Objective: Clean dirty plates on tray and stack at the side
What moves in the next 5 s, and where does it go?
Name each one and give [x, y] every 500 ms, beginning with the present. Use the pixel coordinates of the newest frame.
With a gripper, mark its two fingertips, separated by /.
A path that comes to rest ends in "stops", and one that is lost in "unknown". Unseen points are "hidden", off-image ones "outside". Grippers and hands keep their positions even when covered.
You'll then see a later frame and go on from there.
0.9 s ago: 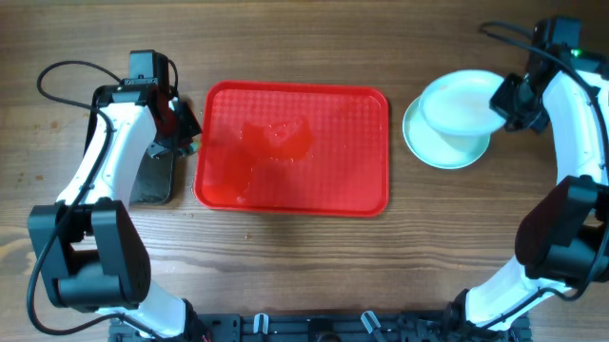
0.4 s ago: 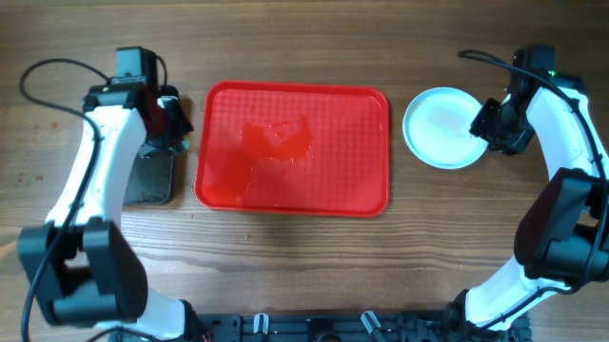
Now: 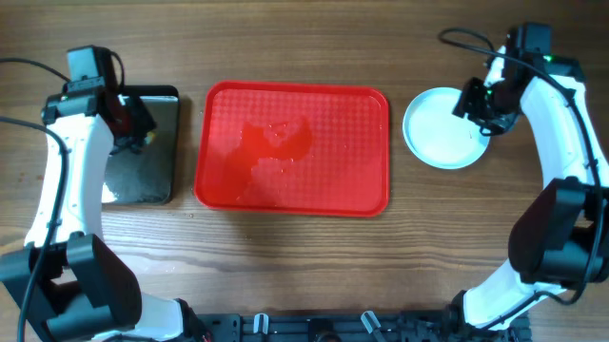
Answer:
green and yellow sponge: [141, 139] [149, 164] [146, 158] stops
robot's left gripper: [135, 131]/[136, 131] [124, 166]/[155, 151] [94, 144]/[140, 121] [82, 135]/[129, 109] [82, 135]/[129, 109] [83, 135]/[129, 109] [82, 135]/[129, 109] [83, 135]/[129, 109] [79, 106]/[128, 80] [112, 160]/[164, 145] [121, 178]/[174, 168]
robot's right gripper: [453, 111]/[474, 120] [407, 101]/[436, 106] [410, 72]/[442, 77] [474, 59]/[542, 61] [479, 54]/[549, 56] [434, 161]/[487, 154] [419, 179]/[468, 171] stops

